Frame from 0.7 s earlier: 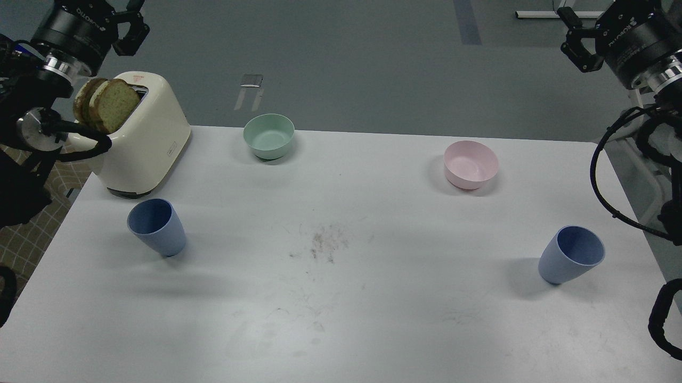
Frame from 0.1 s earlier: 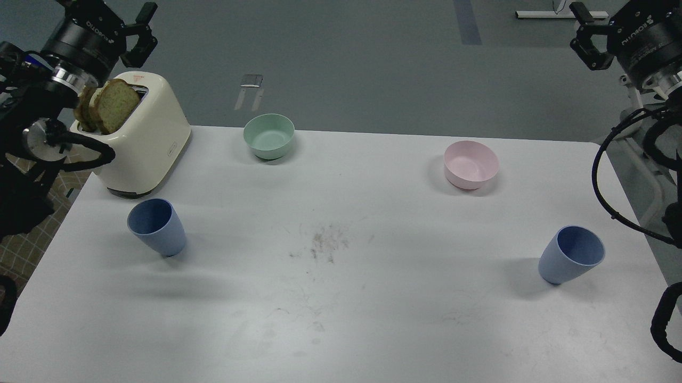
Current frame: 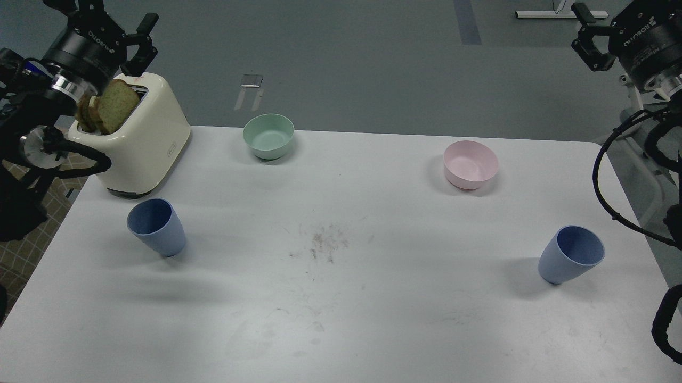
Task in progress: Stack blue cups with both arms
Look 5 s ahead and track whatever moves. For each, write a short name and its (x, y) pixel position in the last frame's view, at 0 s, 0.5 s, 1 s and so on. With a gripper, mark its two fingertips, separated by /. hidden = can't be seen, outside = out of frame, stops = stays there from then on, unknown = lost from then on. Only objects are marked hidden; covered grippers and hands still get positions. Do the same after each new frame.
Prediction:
blue cup: (158, 227) (158, 227) (158, 227) (158, 227) (159, 225) (180, 196) (280, 193) (346, 210) (351, 222) stops
robot's left gripper: outside/(154, 11) (132, 15)/(127, 44) (142, 173)/(113, 163) (149, 201)/(127, 191) (141, 207)/(140, 207) (163, 180)/(163, 180) (292, 148)/(292, 148) (354, 183)/(354, 183) (353, 206)/(342, 191) (370, 191)/(347, 165) outside/(294, 10)
robot's right gripper: outside outside/(594, 2) outside/(623, 4) outside/(634, 2) outside/(628, 4) outside/(629, 16) outside outside outside outside outside

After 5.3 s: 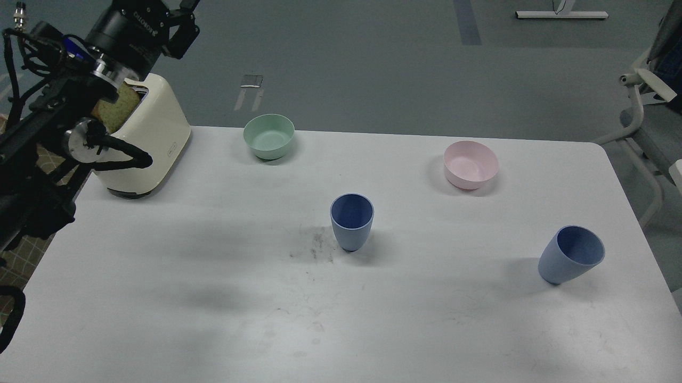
blue cup: (571, 254) (571, 254) (571, 254) (568, 253) (588, 150) (435, 98) (375, 164) (365, 181) (361, 203) (361, 209) (353, 205)
robot's left gripper: outside outside/(152, 33) outside/(153, 43) outside/(149, 38) outside/(149, 37) outside/(154, 40) outside/(154, 35) outside/(156, 35) outside/(155, 34) outside/(155, 35) outside/(149, 27)
robot's right gripper: (673, 100)/outside (599, 199)/(637, 212) (591, 235)/(616, 241) (591, 247)/(591, 247) (616, 157)/(616, 157) (458, 79)/(458, 79) (387, 153)/(387, 153) (379, 166)/(379, 166) (372, 185)/(386, 179) (367, 170)/(403, 158) outside

